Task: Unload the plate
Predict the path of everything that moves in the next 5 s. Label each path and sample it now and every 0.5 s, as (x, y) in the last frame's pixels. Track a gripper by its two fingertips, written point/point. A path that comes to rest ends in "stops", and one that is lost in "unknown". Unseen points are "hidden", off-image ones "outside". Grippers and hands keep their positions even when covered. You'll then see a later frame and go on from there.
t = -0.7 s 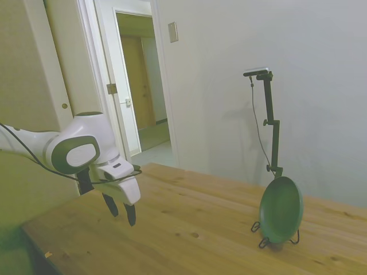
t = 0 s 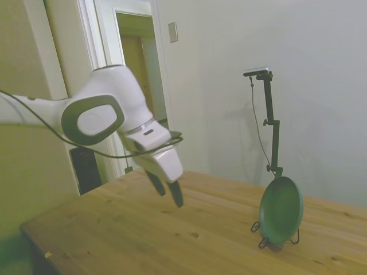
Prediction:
green plate: (281, 210) (281, 210) (281, 210) (281, 210) (281, 210) (281, 210) (281, 210) (281, 210) (280, 208) (279, 207) (250, 196)
gripper: (187, 202)/(170, 191) (221, 182)/(200, 173) (275, 173)/(246, 171) (307, 170)/(277, 170) (303, 177)/(273, 179) (319, 188)/(287, 192) (317, 186)/(287, 191) (315, 186)/(289, 191) (308, 191)/(295, 194) (302, 191)/(301, 191) (279, 168)/(279, 168)

